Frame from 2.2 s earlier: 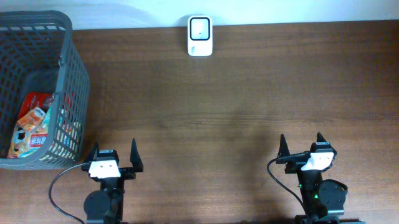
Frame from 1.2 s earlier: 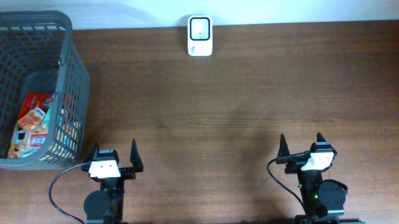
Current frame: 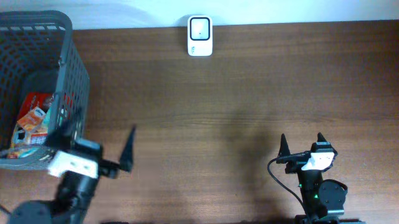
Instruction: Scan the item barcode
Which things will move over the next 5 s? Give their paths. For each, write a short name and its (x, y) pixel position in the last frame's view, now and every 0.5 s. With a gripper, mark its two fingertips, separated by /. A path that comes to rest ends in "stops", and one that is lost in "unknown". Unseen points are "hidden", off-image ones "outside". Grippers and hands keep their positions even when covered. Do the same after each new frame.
teal tissue pack: (51, 118) (51, 118) (51, 118) (51, 118) (4, 16) (231, 57) (227, 85) (226, 91) stops
orange tissue pack: (32, 119) (32, 119) (32, 119) hidden (33, 119) (33, 119) (33, 119) (33, 119) hidden (37, 117) (50, 71)
left gripper: (80, 109)/(135, 125) outside (39, 100)/(46, 107) (45, 111)/(47, 122) (0, 11)/(1, 22) (227, 51)/(226, 61) (225, 80)/(228, 89) outside outside (40, 111)/(36, 129) (50, 68)/(51, 80)

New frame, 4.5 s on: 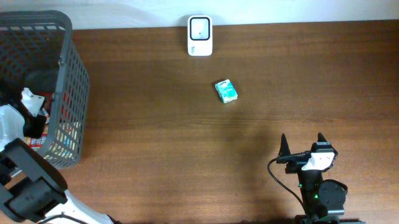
orange tissue pack: (37, 117) (50, 71) (88, 24) (138, 52) (189, 80) (209, 91) stops
red snack bag: (41, 108) (41, 108) (41, 108) (41, 108) (41, 108) (36, 93) (27, 67) (76, 71) (164, 94) (181, 98) (181, 98)
large pale yellow packet: (40, 139) (40, 139) (40, 139) (40, 139) (40, 139) (39, 137) (38, 133) (37, 131) (37, 131) (31, 117) (24, 98)
gray plastic basket: (40, 90) (40, 90) (40, 90) (40, 90) (40, 90) (39, 87) (37, 84) stops
left gripper: (40, 111)/(36, 129) (50, 68)/(51, 80) (59, 18)/(64, 30) (44, 35)/(45, 48) (29, 52)/(26, 66) (22, 53)/(19, 66) (22, 42)/(20, 54) (80, 54)/(80, 63) (175, 80)/(180, 87) (143, 81)/(147, 87) (78, 75)/(81, 82)

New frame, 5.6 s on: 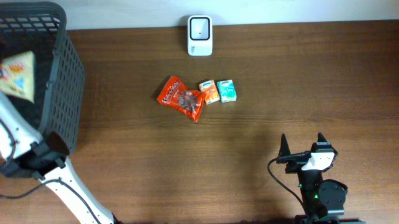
red snack bag: (181, 98) (181, 98) (181, 98) (181, 98) (181, 98) (181, 98) (181, 98) (181, 98) (186, 97) (192, 95) (190, 97)
large pale yellow packet: (15, 76) (154, 51) (252, 89) (254, 92) stops
left gripper: (0, 67)/(1, 75) (148, 35)/(150, 43) (255, 74)/(256, 87) (209, 33)/(208, 58) (127, 32)/(135, 55) (137, 39)/(148, 60) (151, 53)/(152, 75) (142, 51)/(145, 73) stops
right gripper: (283, 134)/(320, 133) (283, 134)/(320, 133) (283, 134)/(320, 133) (283, 134)/(320, 133) (283, 134)/(320, 133) (278, 137)/(314, 132) (257, 140)/(287, 118) (215, 109)/(221, 94) (193, 95)/(185, 86) (198, 85)/(195, 81) (191, 105)/(183, 95)

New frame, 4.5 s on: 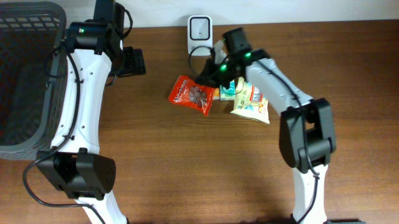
teal tissue pack: (228, 89) hidden (228, 89) (228, 89) (228, 89) (228, 89) (228, 89) (228, 89) (225, 90) (202, 73) hidden
red snack bag: (192, 95) (190, 97) (204, 84) (205, 51) (219, 17) (335, 41) (386, 110) (389, 115) stops
right gripper: (198, 83)/(196, 80) (192, 104)/(183, 94) (200, 84)/(195, 80) (203, 49)/(201, 45) (219, 22)/(220, 17) (336, 40)/(335, 34) outside (228, 82)/(229, 67) (226, 90)/(227, 83) (204, 72)/(203, 68) (195, 43)/(196, 36)

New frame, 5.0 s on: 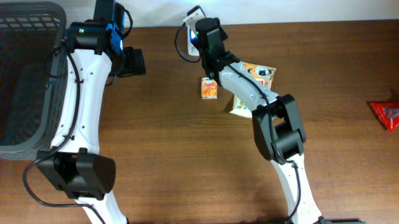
orange tissue pack: (209, 88) (209, 88) (209, 88) (209, 88) (197, 61) hidden (396, 98) (392, 96) (388, 94) stops
right gripper: (195, 41)/(196, 34) (230, 47)/(230, 40) (289, 59)/(287, 52) (225, 85)/(225, 72) (199, 64)/(198, 57) (196, 34)/(197, 27) (315, 75)/(314, 62) (329, 101)/(330, 86) (242, 105)/(247, 90) (249, 105)/(252, 87) (254, 102)/(257, 85)

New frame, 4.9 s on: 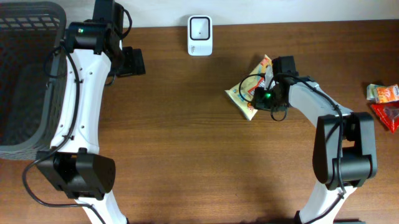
large pale yellow packet: (254, 86) (250, 88) (256, 87) (280, 83) (245, 93) (243, 94) (241, 90) (250, 88) (266, 99) (269, 107) (271, 113)
right gripper: (254, 106)/(256, 90) (256, 85)/(260, 68) (254, 85)/(257, 72) (272, 86)/(265, 78) (213, 112)/(201, 100) (225, 125)/(216, 114) (245, 111)/(234, 108) (265, 95)/(263, 84) (276, 90)/(278, 72) (263, 93)/(266, 78) (266, 95)/(267, 78)

